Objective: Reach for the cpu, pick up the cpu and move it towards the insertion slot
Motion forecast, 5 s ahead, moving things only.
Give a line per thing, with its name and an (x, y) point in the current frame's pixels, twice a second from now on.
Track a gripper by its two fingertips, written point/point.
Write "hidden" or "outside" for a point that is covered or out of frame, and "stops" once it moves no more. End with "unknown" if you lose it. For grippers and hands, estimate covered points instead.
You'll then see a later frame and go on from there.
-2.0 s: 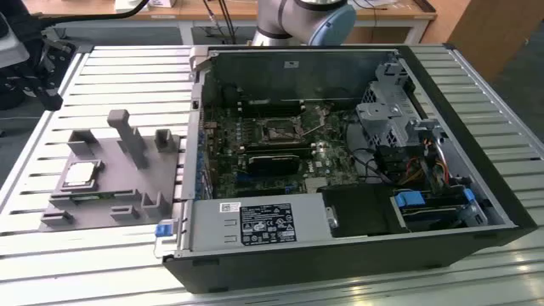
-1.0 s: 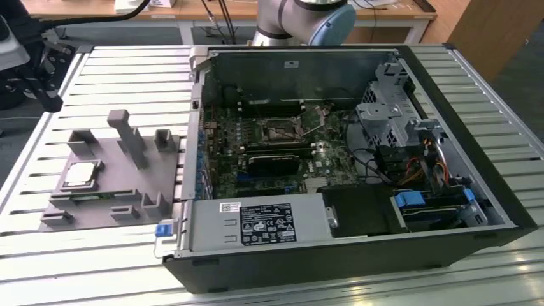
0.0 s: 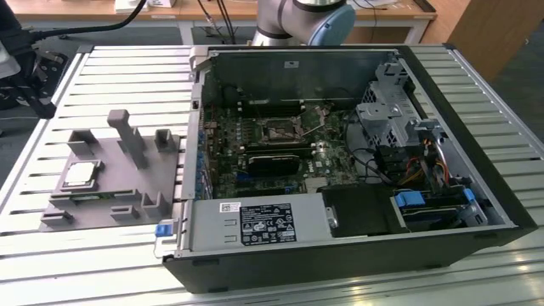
black two-finger gripper: (43, 116)/(50, 116) (39, 119)/(46, 119) (37, 120)/(44, 120) (38, 123)/(45, 123) (34, 125)/(51, 125) (29, 128)/(59, 127) (19, 131)/(62, 129) (14, 135)/(65, 133) (16, 139)/(67, 137) (19, 144)/(70, 141) (22, 148)/(72, 145)

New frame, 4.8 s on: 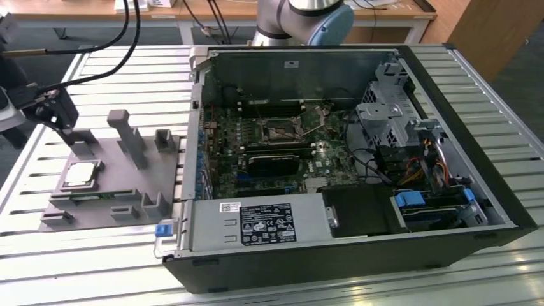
black two-finger gripper: (21, 146)/(71, 144) (24, 150)/(74, 147) (27, 154)/(76, 151) (30, 158)/(78, 154) (34, 161)/(80, 158) (37, 164)/(82, 161) (38, 166)/(85, 163) (41, 168)/(87, 165) (44, 170)/(89, 166) (47, 172)/(91, 168) (49, 173)/(92, 169)

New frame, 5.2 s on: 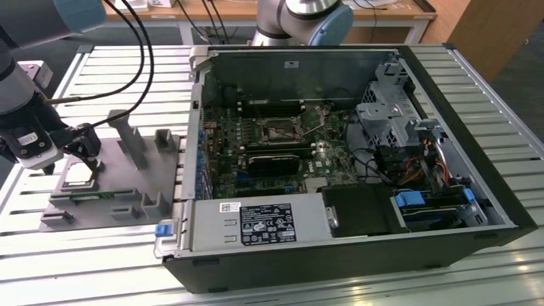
black two-finger gripper: (49, 173)/(93, 170) (52, 175)/(94, 171) (57, 177)/(94, 173) (62, 178)/(93, 174) stops

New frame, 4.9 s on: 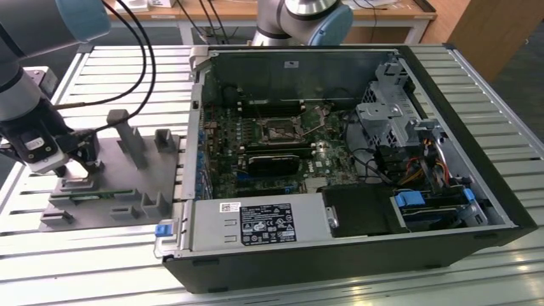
silver square CPU chip: (77, 170) (76, 169) (75, 168) (74, 167) (73, 166) (72, 166) (72, 165) stops
black two-finger gripper: (61, 175)/(92, 172) (60, 174)/(91, 170) (59, 173)/(89, 169) (58, 172)/(88, 168) (58, 171)/(88, 168) (57, 171)/(88, 167) (56, 170)/(87, 167) stops

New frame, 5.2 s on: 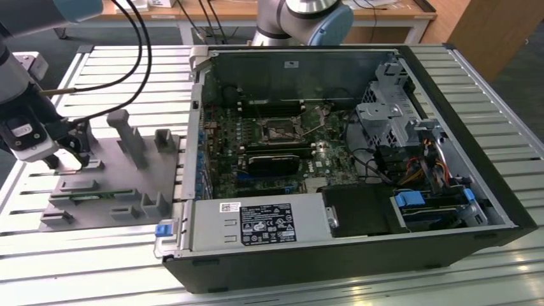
silver square CPU chip: (69, 162) (68, 161) (66, 160) (65, 159) (64, 158) (63, 156) (62, 155) (61, 154) (60, 153) stops
black two-finger gripper: (54, 167)/(85, 164) (53, 166)/(84, 163) (51, 165)/(84, 163) (50, 164)/(82, 162) (49, 163)/(81, 160) (48, 162)/(80, 159) (47, 160)/(79, 158) (46, 159)/(78, 157) (45, 158)/(77, 155) stops

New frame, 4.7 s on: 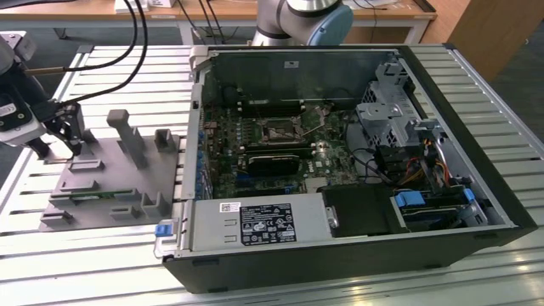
silver square CPU chip: (59, 151) (58, 150) (57, 149) (56, 148) (55, 146) (54, 145) (52, 143) (51, 141) (49, 139) (47, 137) (45, 135)
black two-finger gripper: (43, 156)/(76, 153) (42, 155)/(75, 152) (42, 154)/(74, 151) (41, 153)/(74, 150) (39, 152)/(73, 149) (38, 150)/(72, 147) (37, 148)/(71, 146) (35, 146)/(69, 143) (32, 144)/(67, 141) (30, 142)/(66, 138) (28, 139)/(63, 136)

